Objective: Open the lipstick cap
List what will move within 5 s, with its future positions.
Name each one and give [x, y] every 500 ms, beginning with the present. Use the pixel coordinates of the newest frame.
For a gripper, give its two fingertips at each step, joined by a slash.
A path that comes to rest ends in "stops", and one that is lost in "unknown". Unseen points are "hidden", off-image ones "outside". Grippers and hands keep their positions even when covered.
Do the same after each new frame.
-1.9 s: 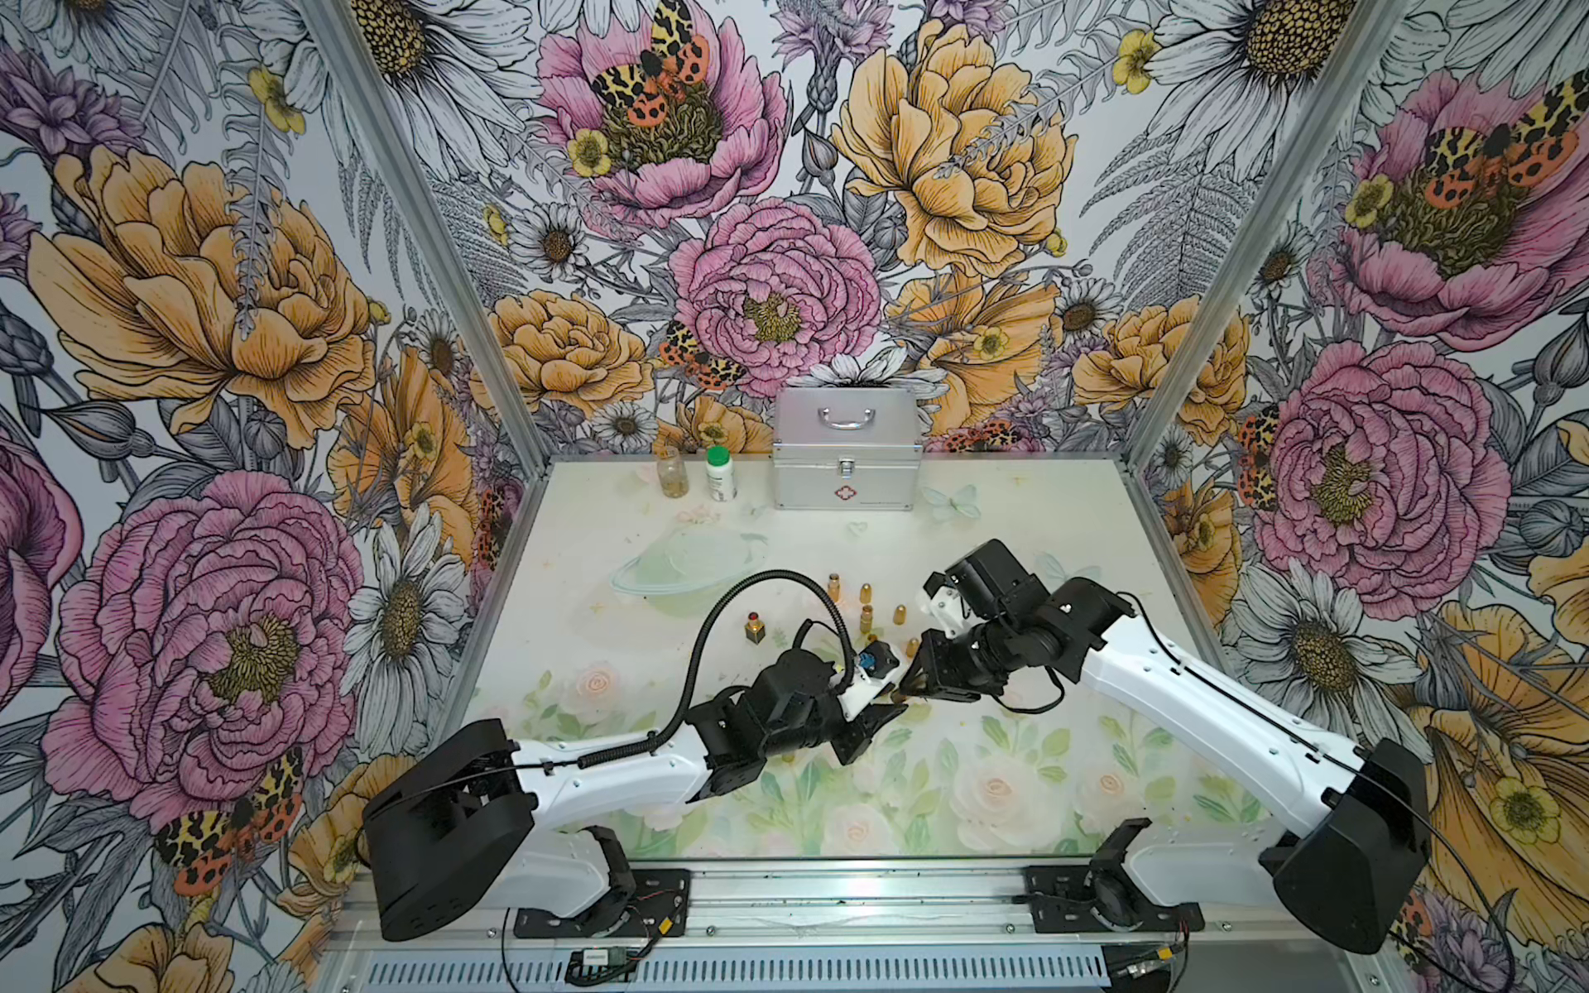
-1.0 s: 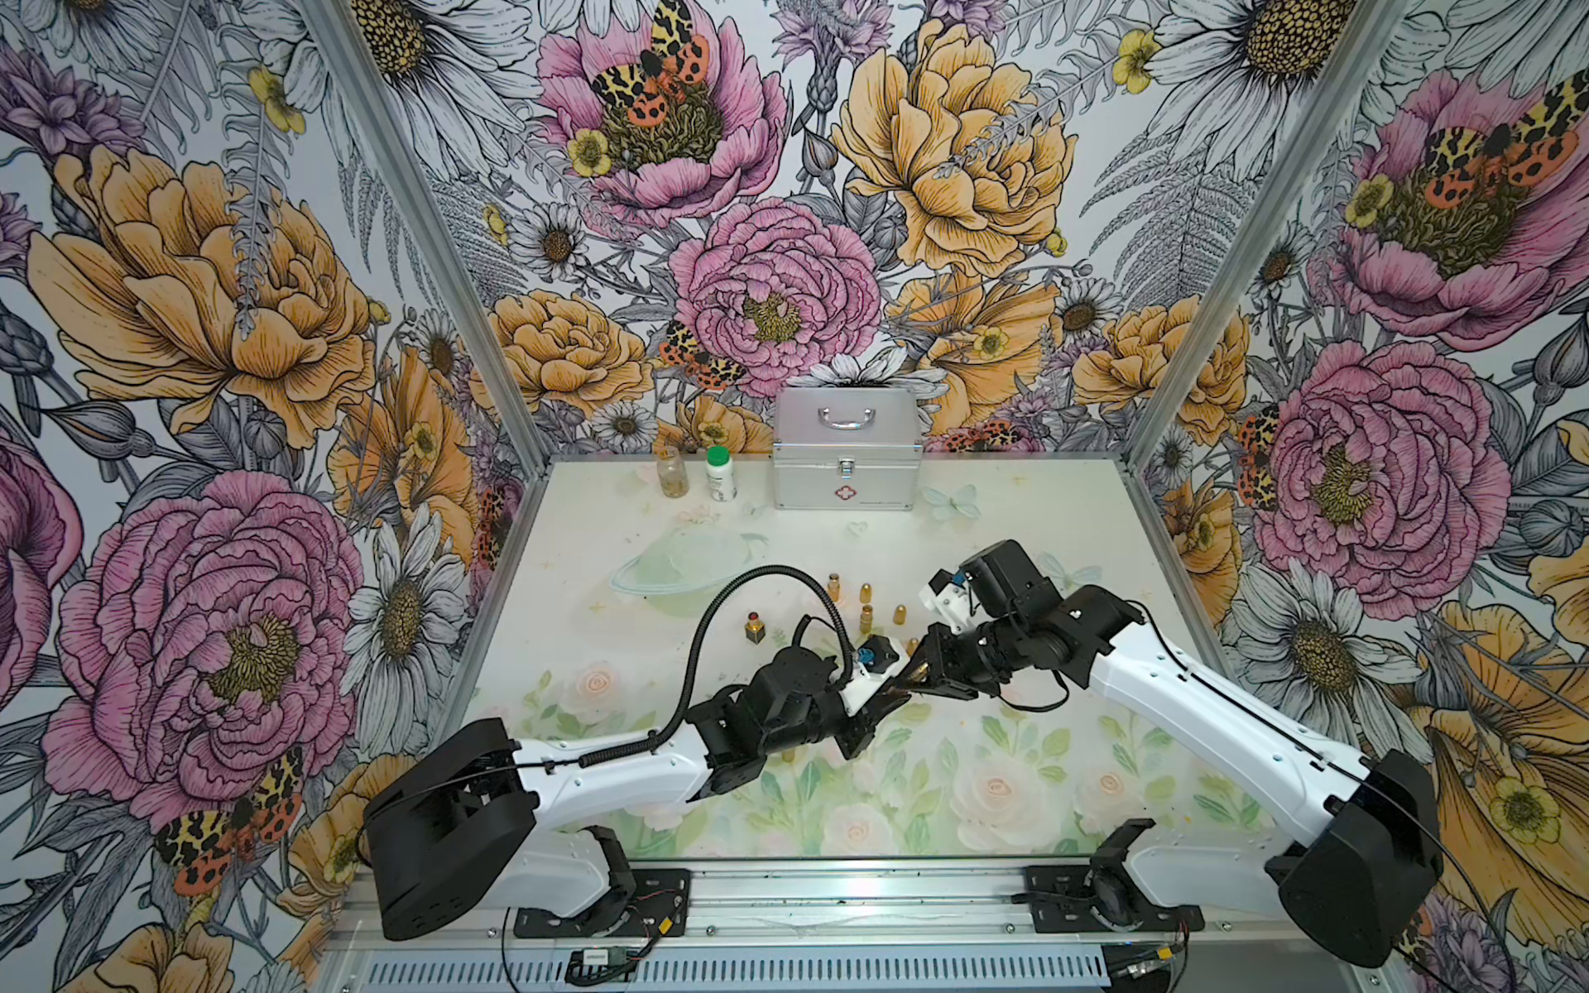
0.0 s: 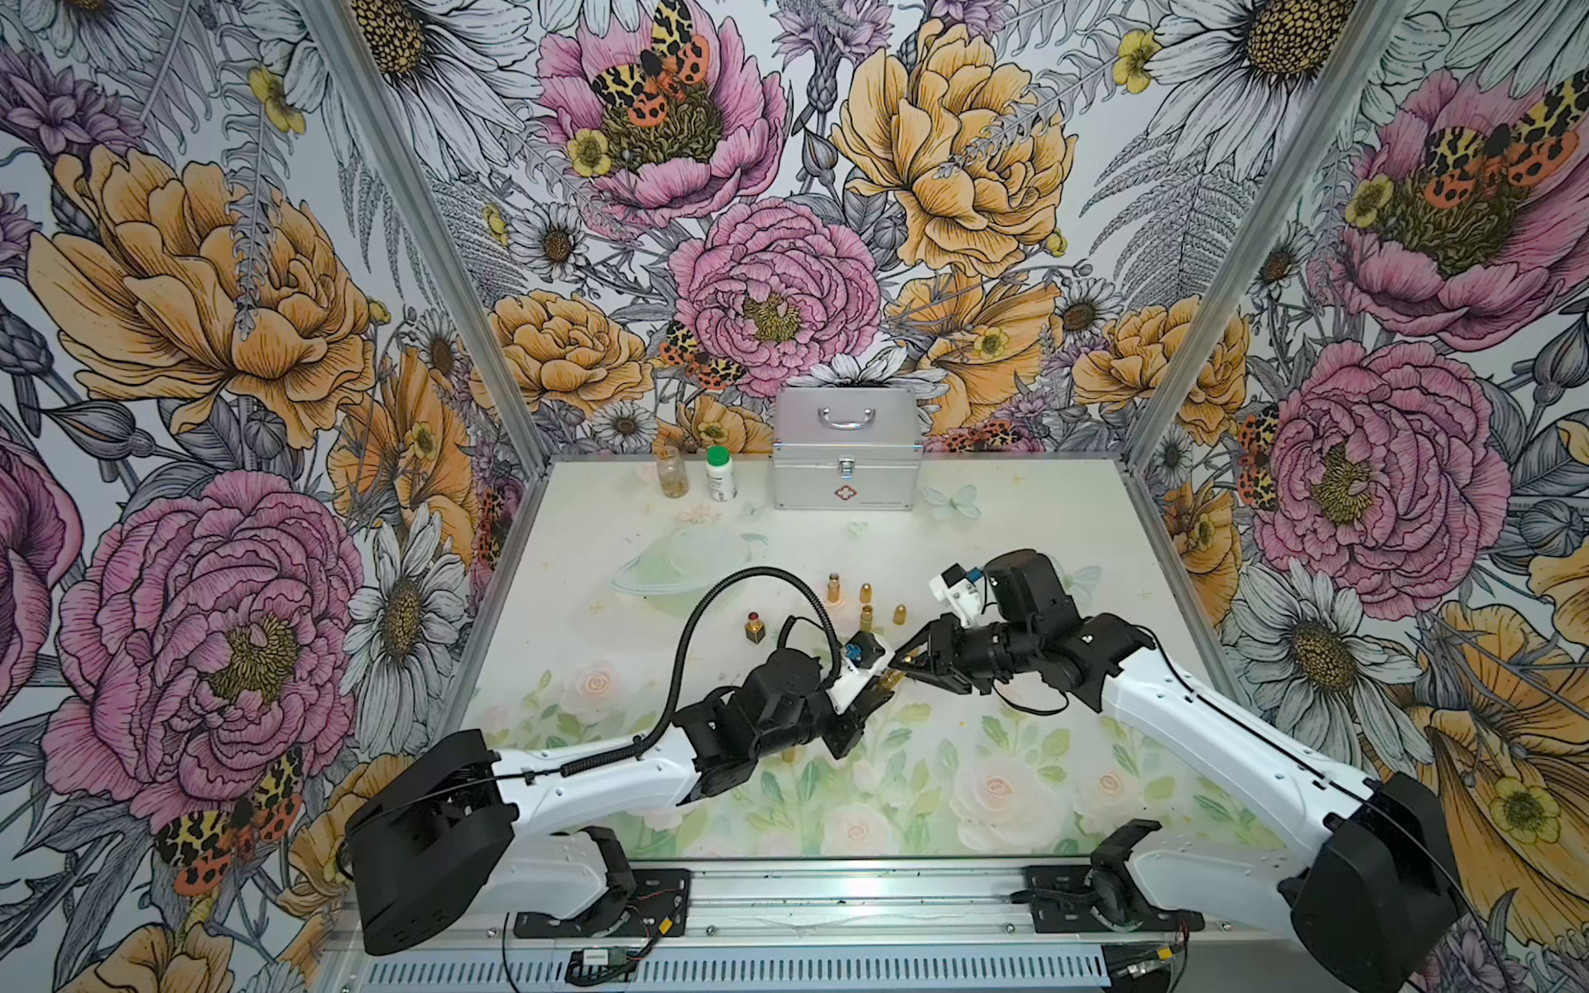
gold lipstick cap: [901, 668] [901, 668] [901, 668] [911, 654] [926, 633] hidden hidden hidden hidden [934, 708] [934, 708]
robot's left gripper: [882, 683]/[890, 694] [882, 680]/[890, 691] [880, 681]/[888, 693] [879, 676]/[887, 686] [853, 683]/[862, 693] [839, 674]/[848, 684] [837, 673]/[847, 683] [836, 672]/[846, 681] [837, 671]/[847, 680] [843, 672]/[853, 682] [850, 673]/[860, 683]
robot's right gripper: [889, 662]/[901, 671] [887, 663]/[895, 669] [889, 664]/[896, 669] [892, 654]/[899, 658] [921, 640]/[929, 644] [936, 689]/[947, 690] [926, 700]/[937, 700] [926, 703]/[937, 703] [922, 699]/[946, 698] [885, 671]/[916, 670] [850, 657]/[874, 661]

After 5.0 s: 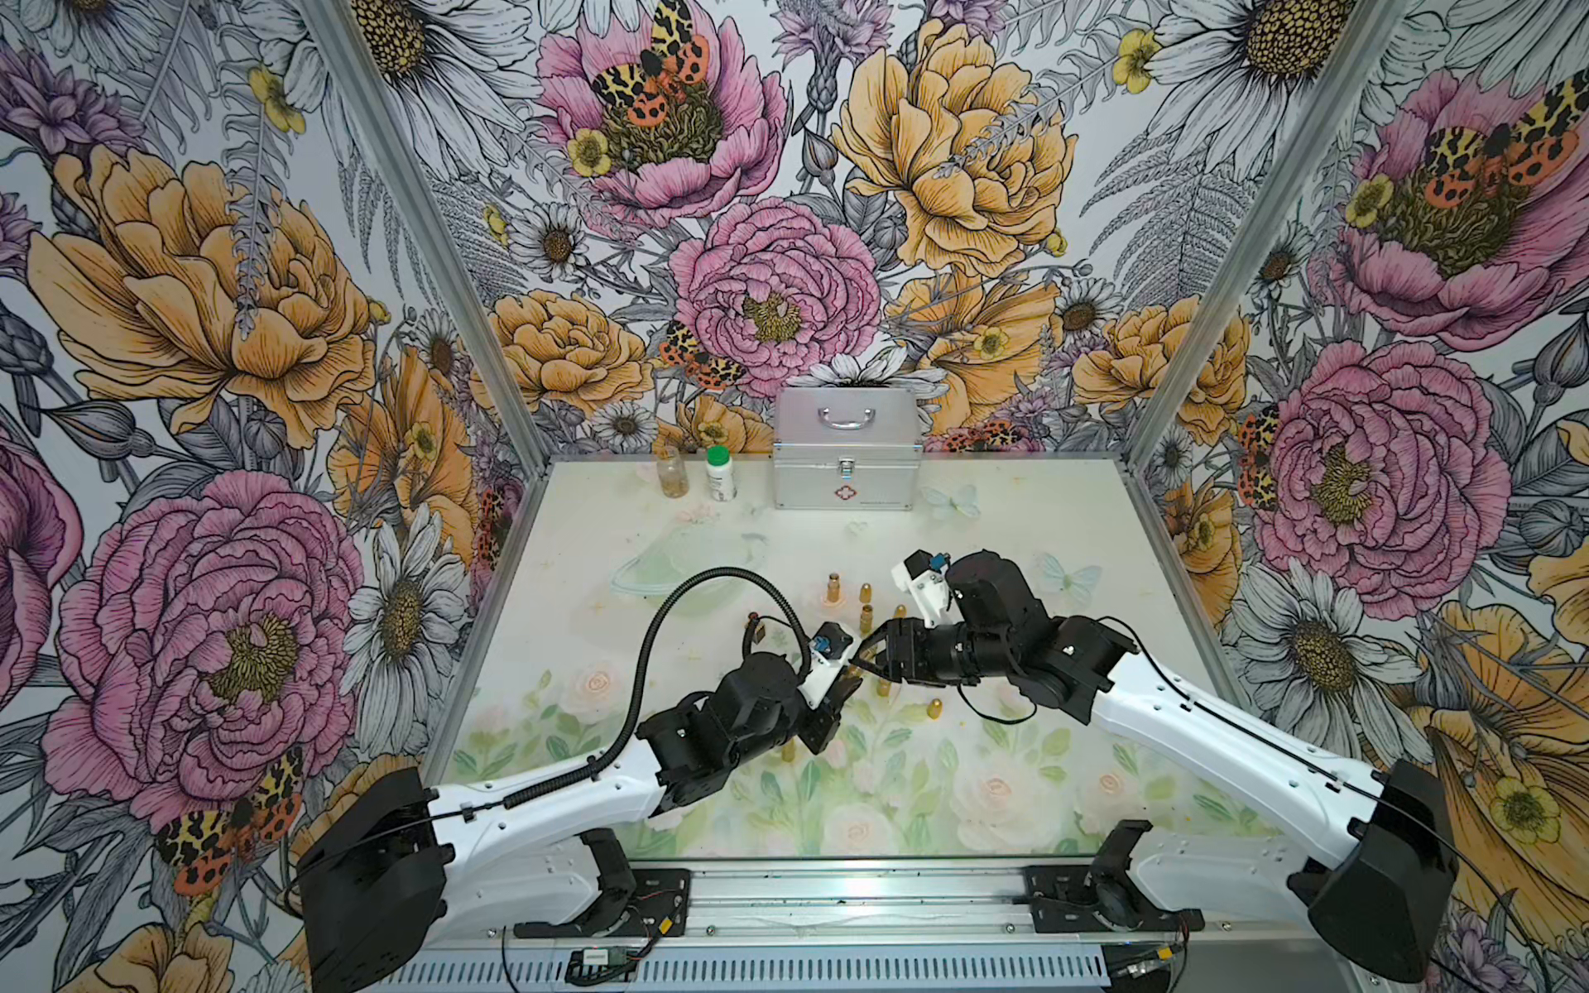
robot's left gripper: [850, 673]/[860, 683] [852, 669]/[862, 679] [853, 667]/[862, 677] [852, 667]/[863, 678] [820, 649]/[865, 692] [774, 651]/[832, 685] [765, 651]/[824, 680] [761, 653]/[820, 681] [758, 652]/[817, 679] [756, 651]/[816, 677] [745, 657]/[806, 681]
robot's right gripper: [850, 657]/[874, 661] [844, 661]/[861, 667] [846, 664]/[855, 668] [848, 663]/[856, 665] [876, 657]/[886, 658] [884, 708]/[895, 704] [877, 716]/[888, 712] [875, 717]/[886, 712] [880, 724]/[890, 718] [877, 726]/[894, 717] [875, 711]/[903, 697]

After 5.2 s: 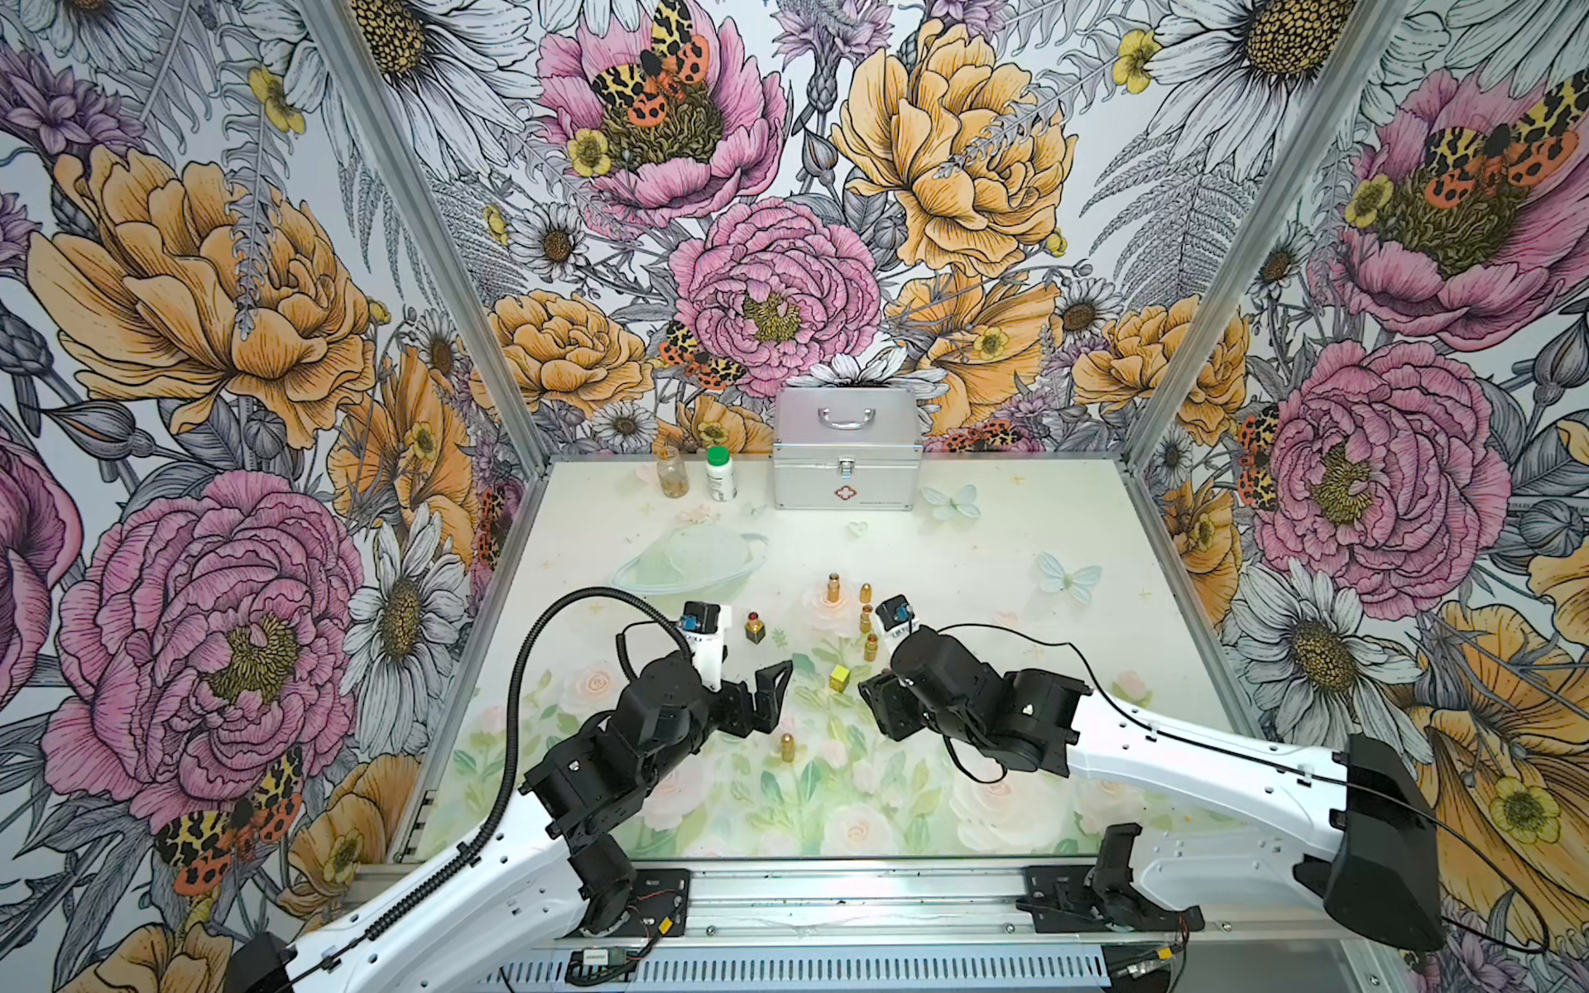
gold lipstick body: [787, 747] [787, 747] hidden hidden hidden hidden hidden hidden hidden [834, 689] [834, 693]
gold lipstick cap: [787, 740] [787, 740] hidden hidden hidden hidden hidden hidden hidden [842, 676] [846, 677]
robot's left gripper: [728, 650]/[789, 665] [683, 656]/[746, 650] [677, 662]/[740, 652] [676, 662]/[739, 652] [671, 666]/[734, 655] [669, 668]/[732, 657] [669, 666]/[732, 655] [682, 659]/[746, 660] [772, 686]/[817, 721] [823, 689]/[843, 711] [837, 692]/[846, 703]
robot's right gripper: [860, 690]/[893, 675] [781, 735]/[818, 713] [767, 744]/[796, 727] [775, 751]/[795, 739] [775, 753]/[793, 742] [777, 752]/[791, 744] [783, 748]/[794, 742] [807, 700]/[818, 696] [837, 673]/[848, 671] [836, 678]/[846, 677] [835, 686]/[845, 685]

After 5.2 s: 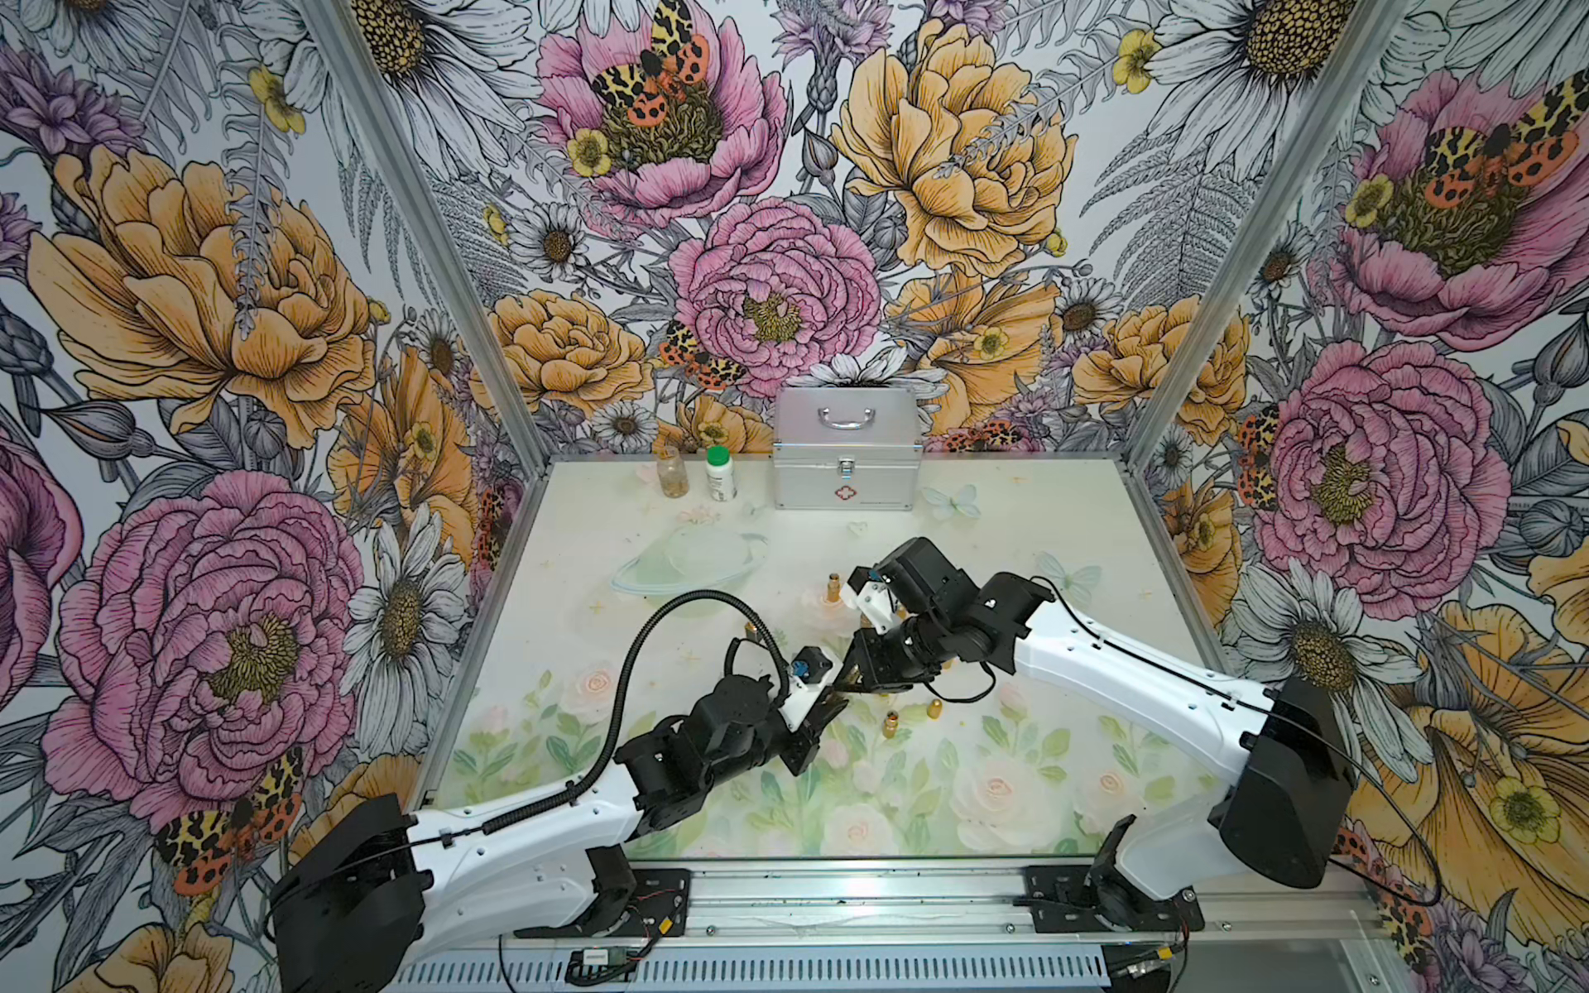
robot's right gripper: [835, 687]/[845, 686] [834, 670]/[852, 670] [839, 672]/[852, 671] [842, 670]/[851, 669] [860, 644]/[870, 643] [917, 641]/[928, 640] [935, 730]/[946, 729] [917, 751]/[928, 749] [912, 758]/[926, 754] [905, 741]/[932, 734] [849, 695]/[878, 687]

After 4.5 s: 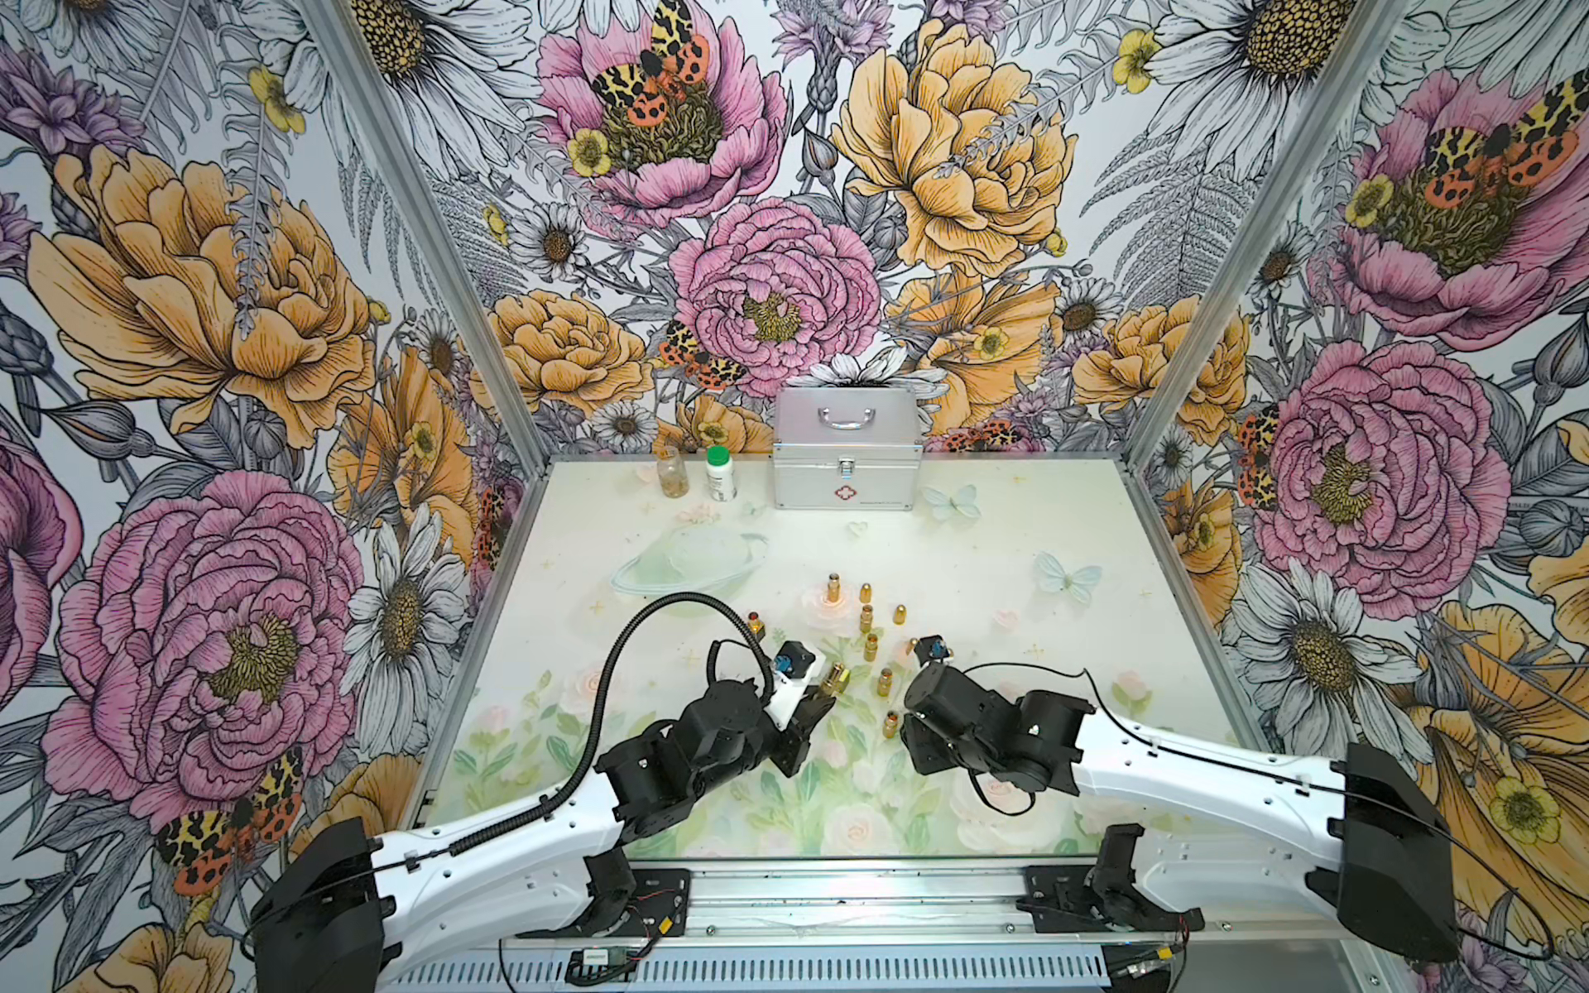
robot's left gripper: [823, 692]/[832, 701] [828, 696]/[837, 705] [830, 697]/[839, 707] [830, 696]/[839, 706] [823, 690]/[843, 712] [760, 673]/[817, 710] [709, 667]/[770, 679] stops
robot's right gripper: [903, 735]/[930, 728] [845, 695]/[874, 686] [822, 687]/[843, 684] [821, 694]/[835, 692] [826, 691]/[836, 689] [849, 699]/[860, 694] [839, 734]/[850, 727] [827, 730]/[837, 722] [824, 733]/[833, 725] stops

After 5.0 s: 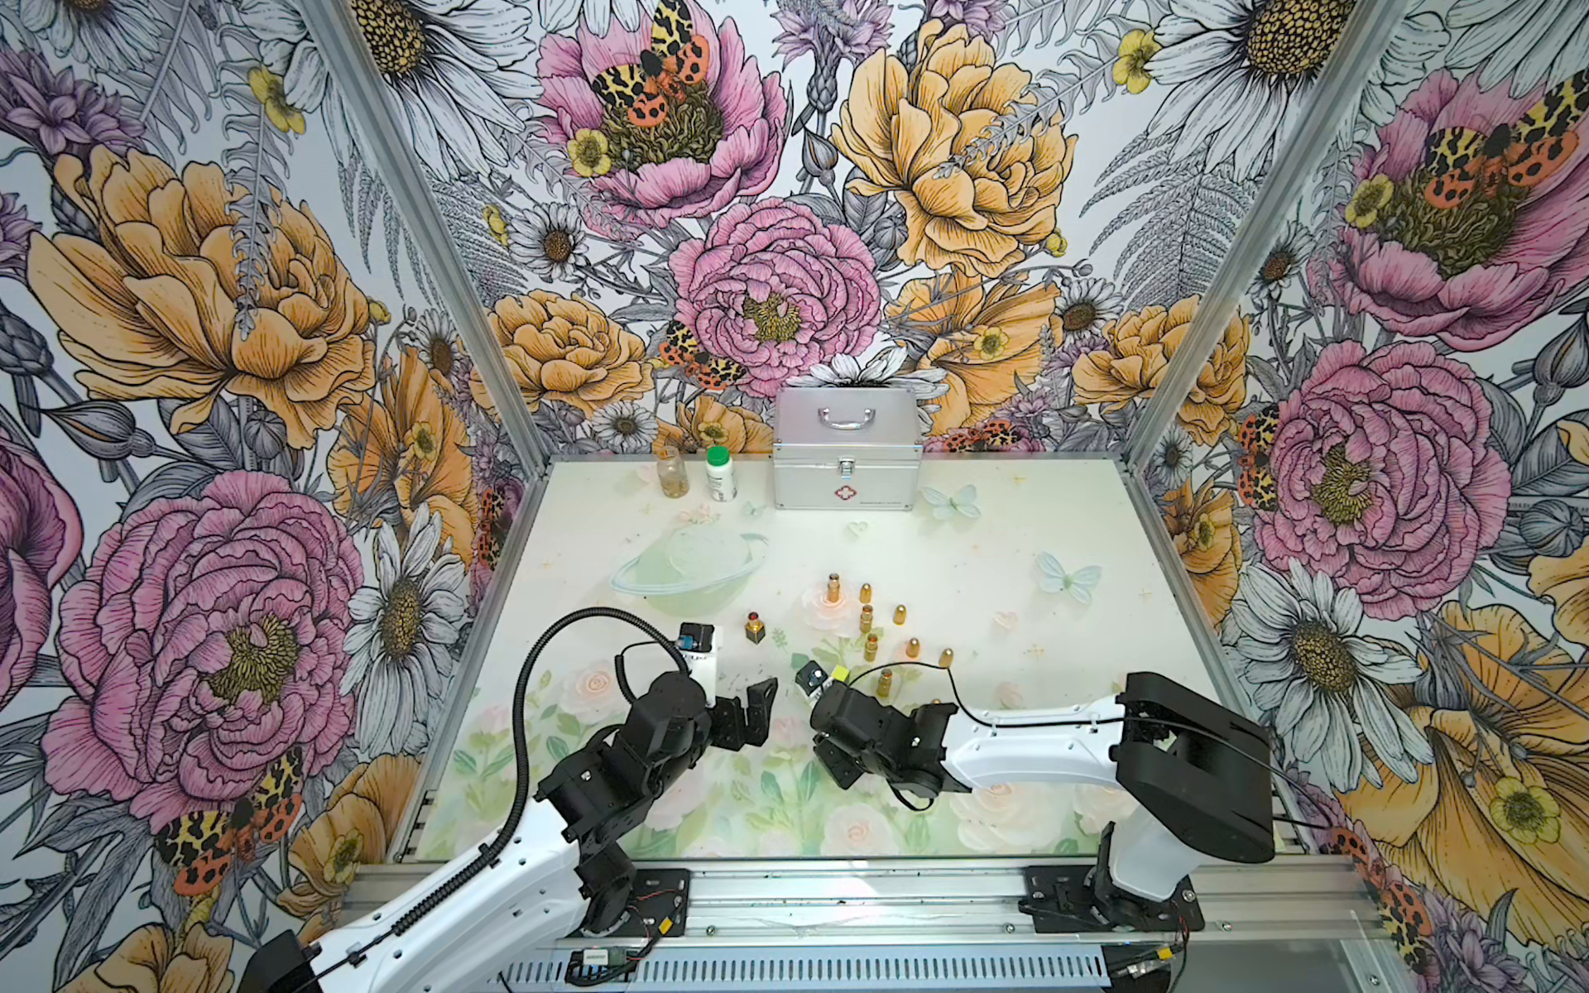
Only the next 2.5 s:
robot's left gripper: [713, 671]/[774, 683] [710, 651]/[773, 663] [553, 631]/[621, 599] [588, 604]/[653, 591] [585, 590]/[648, 578] [590, 583]/[653, 573]
robot's right gripper: [818, 741]/[835, 725] [804, 711]/[835, 685] [981, 529]/[1057, 533] [1097, 605]/[1164, 629] [1056, 578]/[1120, 593] [1053, 572]/[1117, 587]

